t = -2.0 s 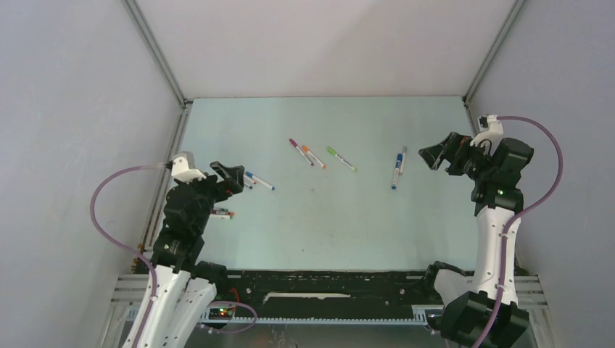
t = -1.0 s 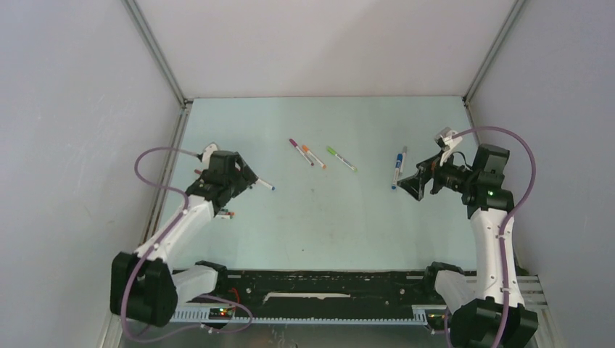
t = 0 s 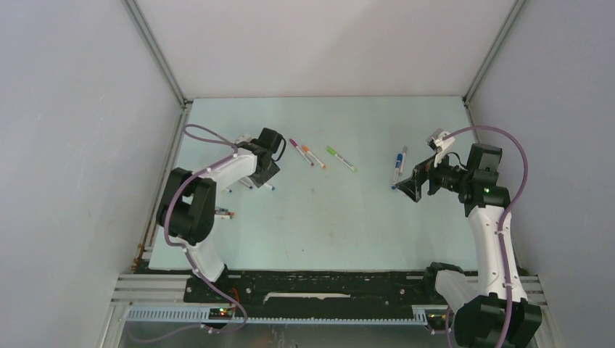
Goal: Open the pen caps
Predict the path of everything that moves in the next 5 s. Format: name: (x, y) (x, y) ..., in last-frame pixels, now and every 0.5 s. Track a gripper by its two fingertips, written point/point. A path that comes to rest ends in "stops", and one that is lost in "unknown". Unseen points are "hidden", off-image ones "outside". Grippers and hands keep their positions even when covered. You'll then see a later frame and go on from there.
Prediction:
thin white pen with blue end: (261, 182) (261, 182) (261, 181) (262, 179) (271, 175) (293, 180) (329, 180) (353, 182) (359, 183) (364, 182) (363, 187)
slim blue pen cap: hidden hidden hidden hidden hidden (297, 165) (330, 163) (355, 164) (361, 165) (362, 164) (360, 169)
robot's left gripper: (262, 182)/(271, 175) (265, 184)/(271, 179) (266, 185)/(270, 181) (267, 183)/(269, 182) (271, 178)/(272, 177) (291, 186)/(292, 186) (328, 188)/(329, 188) (355, 190)/(356, 190) (358, 192)/(359, 192) (347, 188)/(358, 193) (333, 167)/(346, 174)
robot's right gripper: (396, 184)/(414, 167) (397, 184)/(415, 167) (397, 184)/(415, 167) (397, 184)/(415, 167) (391, 186)/(407, 170) (368, 195)/(377, 181) (357, 183)/(364, 177) (353, 176)/(358, 175) (350, 179)/(350, 179) (354, 179)/(354, 179) (354, 188)/(354, 187)

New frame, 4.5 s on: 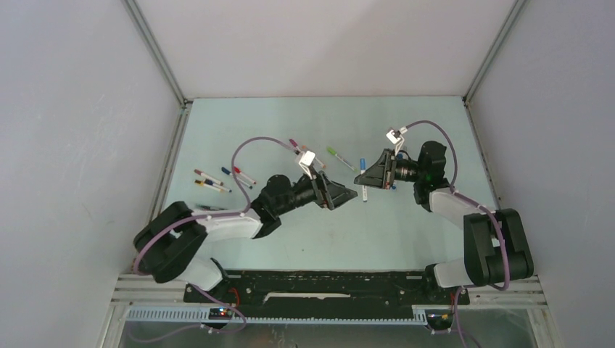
thin white pen with blue end: (364, 182) (363, 187) (362, 193) (362, 194) (362, 194) (361, 191) (358, 181) (353, 180) (348, 179) (349, 177) (361, 175)
slim blue pen cap: (362, 163) (360, 169) (358, 175) (358, 176) (358, 177) (356, 174) (349, 165) (340, 157) (330, 150) (316, 147) (290, 156)
robot's left gripper: (345, 186)/(356, 191) (334, 166)/(347, 173) (349, 170)/(359, 173) (358, 170)/(362, 171) (360, 171)/(364, 172) (362, 169)/(362, 169) (354, 157)/(355, 157) (356, 158)/(356, 159) (344, 150)/(344, 150) (279, 101)/(280, 101) (248, 111)/(249, 110)
robot's right gripper: (354, 180)/(354, 179) (354, 188)/(354, 188) (353, 192)/(353, 192) (353, 193)/(353, 192) (352, 194)/(352, 193) (353, 194)/(352, 192) (353, 193)/(352, 191) (355, 187)/(354, 185) (346, 179)/(346, 179) (340, 194)/(340, 194) (352, 184)/(352, 184)

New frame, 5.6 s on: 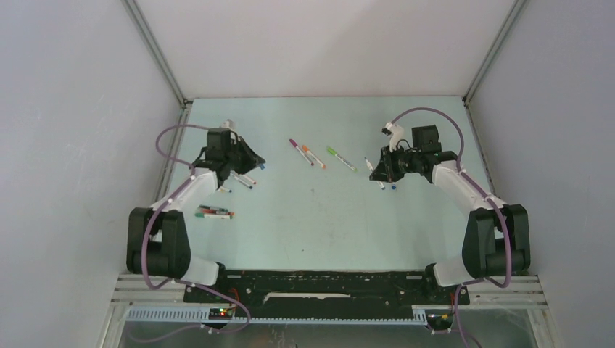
thin white pen with blue end: (374, 173) (369, 182) (364, 191) (357, 198) (354, 197) stops
slim blue pen cap: (261, 166) (270, 175) (278, 184) (286, 195) (290, 202) stops
robot's left gripper: (262, 162)/(263, 161) (274, 175)/(276, 175) (272, 170)/(274, 169) (287, 187)/(289, 187) (289, 203)/(290, 202) (289, 201)/(294, 200) (287, 201)/(297, 199) (264, 166)/(291, 164) (240, 149)/(268, 148) (242, 153)/(270, 152) (243, 154)/(271, 153)
robot's right gripper: (372, 177)/(373, 176) (382, 175)/(383, 175) (374, 180)/(375, 180) (352, 202)/(353, 202) (354, 200)/(354, 200) (353, 196)/(356, 196) (350, 196)/(357, 195) (366, 175)/(378, 169) (389, 167)/(403, 166) (396, 173)/(404, 173) (392, 175)/(399, 176)

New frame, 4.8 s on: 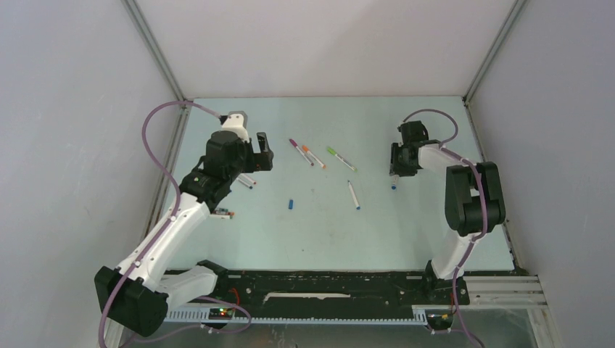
thick blue and white marker: (396, 172) (391, 172) (380, 174) (378, 175) (378, 175) (377, 164) (365, 165) (352, 171) (342, 177) (340, 181) (340, 182)
wide blue marker cap: hidden hidden (375, 159) (373, 161) (372, 160) (369, 147) (356, 147) (341, 154) (330, 160) (327, 164) (328, 166)
robot's left gripper: (243, 154)/(271, 153) (243, 154)/(271, 153) (243, 154)/(271, 154) (245, 155)/(272, 154) (255, 151)/(281, 152) (276, 150)/(296, 151) (304, 156)/(318, 154) (309, 157)/(323, 154) (314, 164)/(328, 157) (323, 163)/(332, 155) (330, 159)/(330, 159)
robot's right gripper: (392, 174)/(399, 174) (389, 176)/(394, 177) (379, 180)/(382, 180) (379, 181)/(381, 180) (381, 181)/(382, 181) (380, 168)/(381, 168) (367, 171)/(368, 171) (351, 180)/(351, 179) (345, 183)/(345, 183) (342, 185)/(342, 185) (341, 187)/(341, 186)

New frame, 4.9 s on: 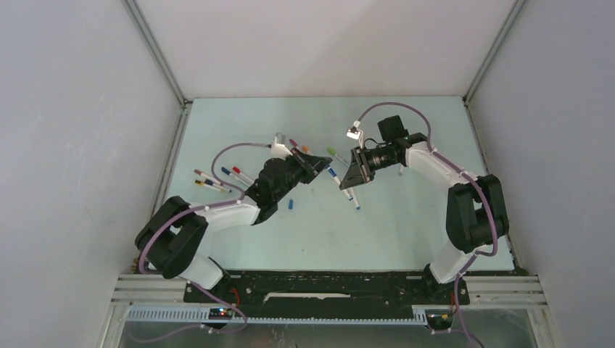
thick blue and white marker: (339, 182) (348, 187) (340, 179) (350, 182) (360, 185) (367, 191) (366, 196) stops
wide blue marker cap: (327, 165) (337, 170) hidden hidden hidden hidden hidden (299, 204) stops
robot's left gripper: (329, 159)/(329, 159) (339, 162)/(340, 162) (321, 137)/(321, 137) (276, 111)/(276, 111) (288, 169)/(289, 169) (298, 194)/(299, 194) (300, 199)/(301, 199) (299, 202)/(301, 202) (298, 202)/(304, 202) (297, 196)/(307, 196) (284, 175)/(306, 175)
robot's right gripper: (341, 187)/(341, 186) (341, 189)/(343, 187) (336, 183)/(337, 182) (348, 192)/(349, 191) (364, 188)/(366, 187) (363, 193)/(365, 193) (362, 198)/(364, 198) (362, 200)/(364, 200) (361, 199)/(366, 198) (363, 196)/(369, 195) (388, 170)/(394, 169)

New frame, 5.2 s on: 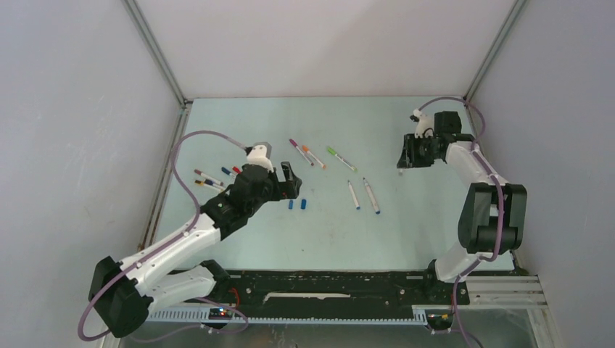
white pen with grey cap: (403, 161) (403, 161) (403, 161) (405, 161) (401, 161) (379, 162) (361, 172) (355, 178) (355, 179) (354, 179) (349, 178)
robot's left gripper: (274, 181)/(300, 180) (271, 182)/(296, 180) (273, 181)/(298, 179) (282, 180)/(305, 179) (304, 176)/(320, 177) (322, 173)/(334, 171) (336, 162)/(346, 158) (341, 158)/(348, 155) (347, 160)/(351, 158) (350, 159)/(350, 159) (341, 158)/(341, 158)
robot's right gripper: (398, 166)/(406, 165) (400, 160)/(409, 160) (401, 159)/(406, 159) (405, 160)/(406, 160) (402, 156)/(403, 156) (379, 159)/(379, 159) (358, 170)/(358, 170) (352, 174)/(352, 174) (351, 175)/(351, 175) (350, 177)/(351, 175) (344, 182)/(344, 182)

